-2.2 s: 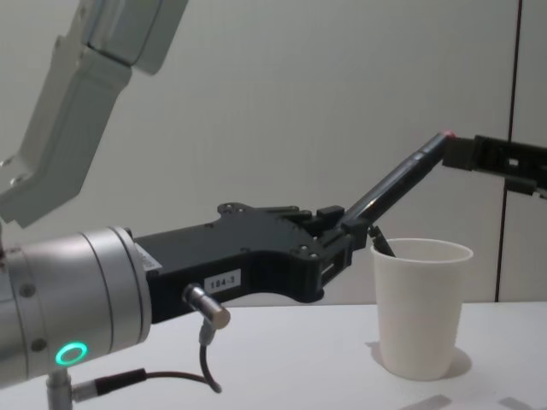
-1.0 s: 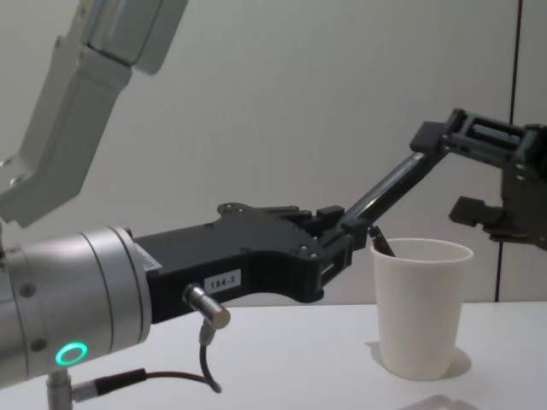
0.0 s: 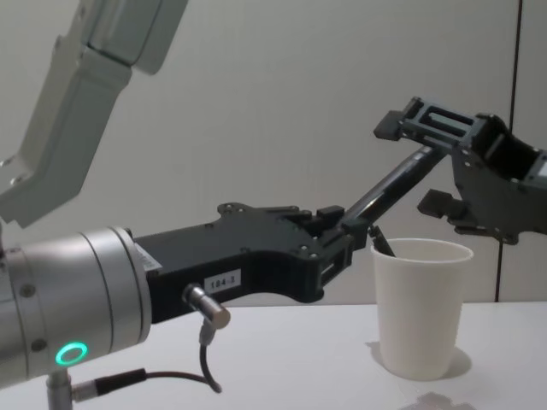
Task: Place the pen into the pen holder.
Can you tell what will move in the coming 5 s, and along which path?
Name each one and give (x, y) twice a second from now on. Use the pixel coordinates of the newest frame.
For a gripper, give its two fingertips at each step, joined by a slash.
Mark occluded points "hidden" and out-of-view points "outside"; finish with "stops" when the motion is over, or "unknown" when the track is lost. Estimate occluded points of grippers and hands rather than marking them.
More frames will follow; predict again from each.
black marker pen with red ends: (377, 201) (377, 201) (377, 201) (377, 201) (377, 201) (377, 201) (377, 202) (377, 213) (385, 207) (403, 196) (455, 162)
left gripper: (361, 233)/(337, 216) (361, 233)/(337, 216) (361, 233)/(337, 216) (361, 233)/(337, 216) (361, 233)/(337, 216) (361, 233)/(337, 216) (361, 235)/(338, 217) (370, 237)/(331, 214) (385, 244)/(319, 211) (397, 249)/(309, 208) (397, 249)/(309, 208)
right gripper: (379, 129)/(422, 204) (368, 127)/(416, 202) (366, 136)/(415, 210) (358, 136)/(407, 210) (355, 143)/(400, 208) (363, 160)/(391, 196) (368, 167)/(386, 191) (370, 169)/(388, 191) (380, 163)/(398, 185) (398, 152)/(416, 173) (450, 124)/(467, 142)

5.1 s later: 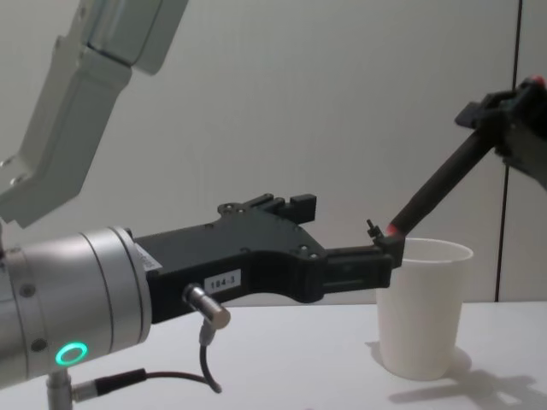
black marker pen with red ends: (465, 155) (491, 134) (505, 133) (483, 138) (467, 150) (454, 166) (431, 222) (397, 285) stops
left gripper: (397, 249)/(309, 208) (397, 249)/(309, 208) (397, 249)/(309, 208) (397, 249)/(309, 208) (397, 249)/(309, 208) (397, 249)/(309, 208) (397, 249)/(309, 208) (397, 249)/(309, 208) (397, 249)/(309, 208) (388, 245)/(302, 205) (342, 229)/(260, 196)
right gripper: (460, 119)/(478, 136) (485, 97)/(500, 113) (489, 91)/(504, 105) (460, 95)/(478, 99) (441, 110)/(460, 113) (426, 122)/(446, 124) (408, 141)/(442, 140) (393, 148)/(451, 143) (410, 138)/(481, 136) (436, 143)/(511, 142) (457, 193)/(536, 185)

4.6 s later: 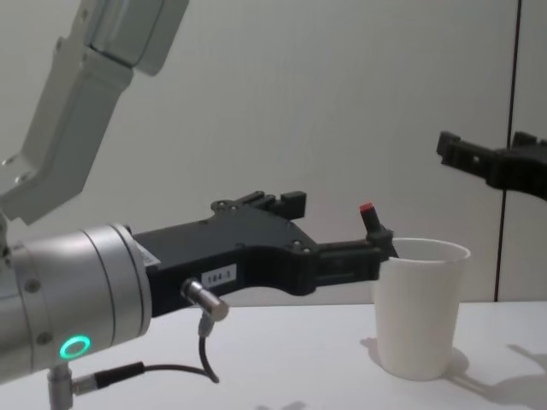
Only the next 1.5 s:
left gripper: (385, 243)/(300, 204) (331, 225)/(250, 194) (283, 211)/(203, 184) (273, 208)/(193, 181)
right gripper: (441, 144)/(517, 143) (462, 205)/(540, 196) (470, 225)/(545, 213) (469, 225)/(545, 213)

